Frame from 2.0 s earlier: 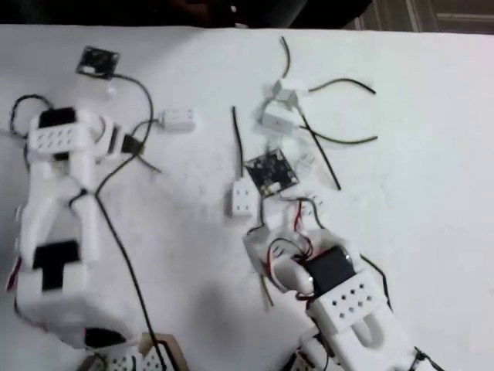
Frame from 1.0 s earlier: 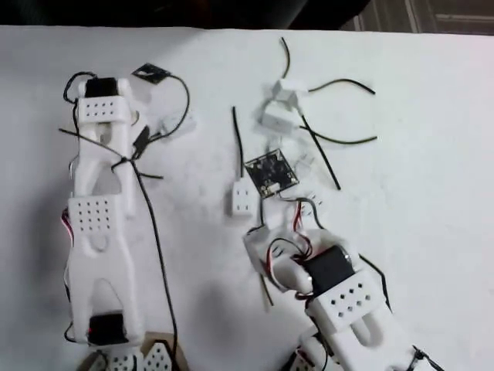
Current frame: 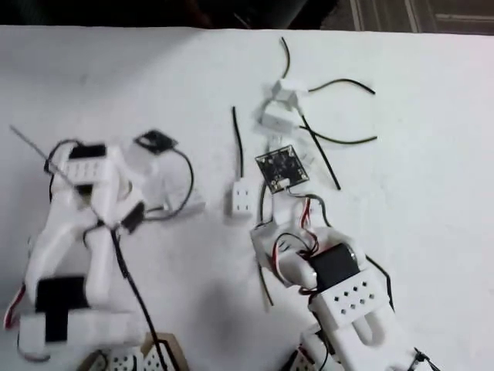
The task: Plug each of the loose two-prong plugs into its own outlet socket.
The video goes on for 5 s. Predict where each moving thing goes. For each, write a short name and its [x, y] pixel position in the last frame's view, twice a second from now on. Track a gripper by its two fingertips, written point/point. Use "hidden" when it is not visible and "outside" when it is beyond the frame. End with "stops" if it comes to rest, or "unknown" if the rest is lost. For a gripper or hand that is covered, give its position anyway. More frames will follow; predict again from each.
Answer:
white two-prong plug with black cord: hidden hidden [286, 175] [286, 175] [284, 175] [290, 173] [299, 173] stops
left gripper: [131, 229]/[112, 216] [130, 250]/[106, 240] [130, 268]/[102, 260] [134, 271]/[104, 265] stops
right gripper: [272, 232]/[290, 225] [282, 218]/[300, 213] [288, 201]/[306, 198] [280, 177]/[299, 172] [276, 175]/[294, 171] [283, 171]/[298, 172] [294, 168]/[306, 177] [298, 173]/[308, 178] [298, 179]/[304, 171] [298, 183]/[300, 167] [299, 185]/[298, 168]

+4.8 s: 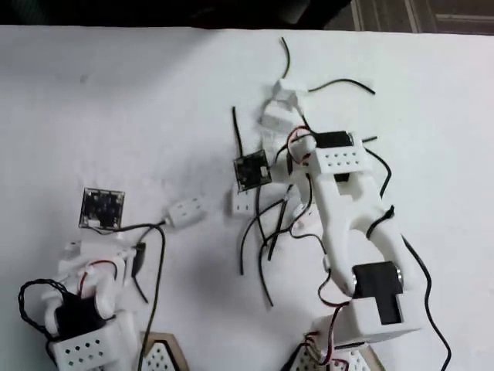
white two-prong plug with black cord: [299, 175] [300, 176] [301, 178] [303, 179] [281, 190] [259, 202] [235, 236] [248, 247] [236, 223] [218, 193] [204, 192]
left gripper: [134, 273]/[104, 267] [134, 273]/[104, 267] [134, 273]/[104, 267] [134, 273]/[104, 267] [146, 240]/[105, 235] [157, 207]/[106, 203] [191, 192]/[137, 184] [211, 219]/[166, 193] [154, 193]/[105, 188] [93, 194]/[46, 203] [99, 202]/[51, 207]
right gripper: [299, 185]/[297, 168] [300, 185]/[299, 168] [301, 185]/[301, 169] [302, 185]/[303, 170] [273, 191]/[278, 178] [245, 198]/[252, 186] [208, 221]/[218, 209] [200, 232]/[210, 218] [206, 222]/[216, 212] [201, 206]/[214, 195] [196, 203]/[210, 192]

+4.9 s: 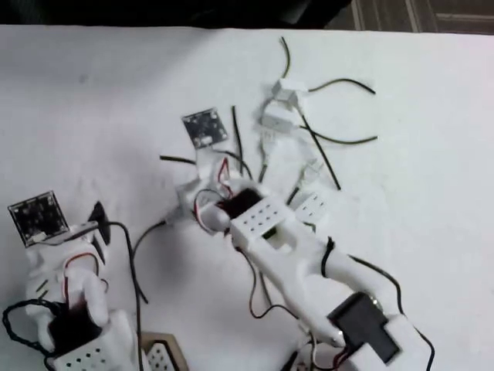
white outlet socket with black cord: [186, 212] [186, 215] [186, 218] [186, 220] [186, 220] [186, 220] [186, 220] [186, 220] [186, 220] [188, 222] [174, 186]
white two-prong plug with black cord: [205, 191] [202, 195] [199, 199] [196, 204] [194, 213] [194, 213] [194, 213] [193, 211] [191, 207] [192, 209] [174, 166]
left gripper: [99, 202]/[51, 207] [99, 202]/[51, 207] [99, 202]/[51, 207] [100, 202]/[51, 207] [102, 203]/[55, 208] [115, 207]/[73, 209] [143, 224]/[108, 212] [169, 238]/[138, 214] [191, 247]/[161, 213] [188, 238]/[174, 216] [186, 201]/[168, 182]
right gripper: [197, 202]/[211, 191] [194, 206]/[208, 194] [192, 210]/[206, 197] [190, 214]/[205, 200] [190, 222]/[206, 206] [206, 224]/[223, 208] [255, 215]/[276, 207] [284, 210]/[307, 207] stops

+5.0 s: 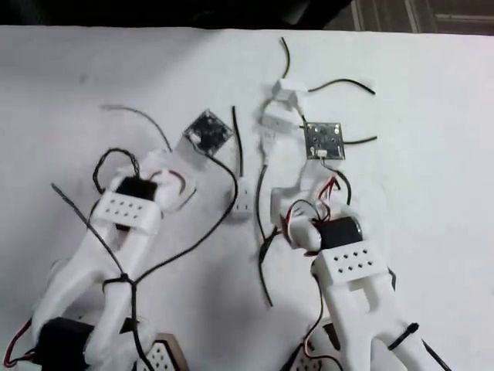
white outlet socket with black cord: [174, 186] [168, 169] [163, 158] [167, 150] [198, 123] [206, 131] [209, 134] hidden hidden hidden [209, 134]
white two-prong plug with black cord: [174, 166] [167, 151] [161, 141] [164, 134] [196, 107] [199, 118] [200, 123] stops
white outlet socket with black cord: [242, 197] [242, 197] [242, 197] [242, 197] [242, 197] [242, 197] [242, 197] [242, 197] [240, 198] [226, 204] [204, 214]
left gripper: [186, 201]/[168, 182] [181, 194]/[159, 173] [178, 185]/[155, 166] [183, 161]/[163, 145] [217, 141]/[194, 125] [235, 153]/[198, 132] [247, 179]/[210, 154] [251, 202]/[219, 176] [249, 211]/[222, 189] [225, 216]/[211, 198] [196, 222]/[182, 204]
right gripper: [285, 212]/[308, 209] [285, 212]/[308, 209] [285, 212]/[308, 209] [285, 212]/[308, 209] [286, 211]/[309, 209] [292, 210]/[315, 209] stops

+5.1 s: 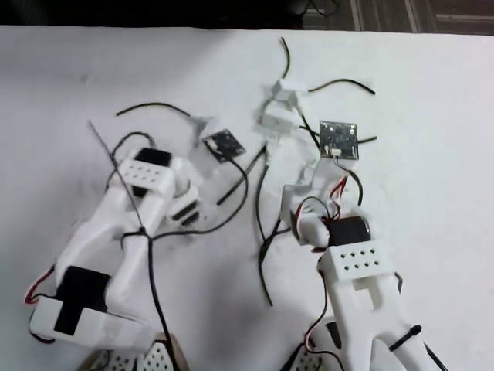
white outlet socket with black cord: [199, 216] [197, 216] [197, 216] [194, 218] [191, 220] stops
left gripper: [190, 223]/[176, 205] [191, 233]/[168, 205] [202, 247]/[180, 211] [196, 238]/[180, 213] [190, 235]/[173, 212] [169, 217]/[140, 201] [148, 226]/[112, 219] [144, 242]/[107, 237] stops
right gripper: [295, 209]/[318, 209] [295, 209]/[318, 209] [295, 209]/[318, 209] [295, 209]/[318, 209] [295, 209]/[318, 209] [294, 210]/[317, 209] [292, 206]/[315, 200] [281, 190]/[303, 183] [263, 170]/[284, 164] [260, 152]/[278, 149] [264, 145]/[280, 146]

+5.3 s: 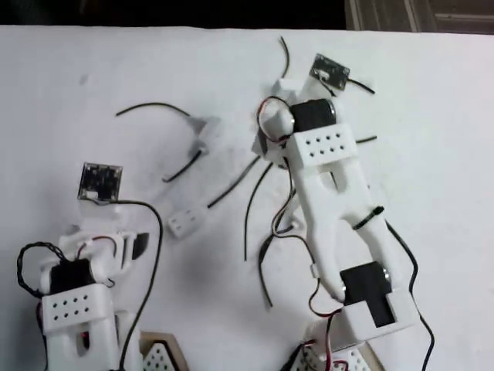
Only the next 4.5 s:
white two-prong plug with black cord: [281, 150] [266, 174] [250, 198] [241, 212] [241, 212] [241, 215] [242, 220] [249, 230] [249, 216] [268, 219]
right gripper: [272, 147]/[289, 154] [257, 171]/[274, 177] [242, 196]/[259, 200] [235, 212]/[247, 213] [240, 217]/[240, 209] [245, 223]/[233, 209] [247, 229]/[235, 215] [251, 237]/[242, 222] [247, 224]/[251, 209] [265, 226]/[269, 210]

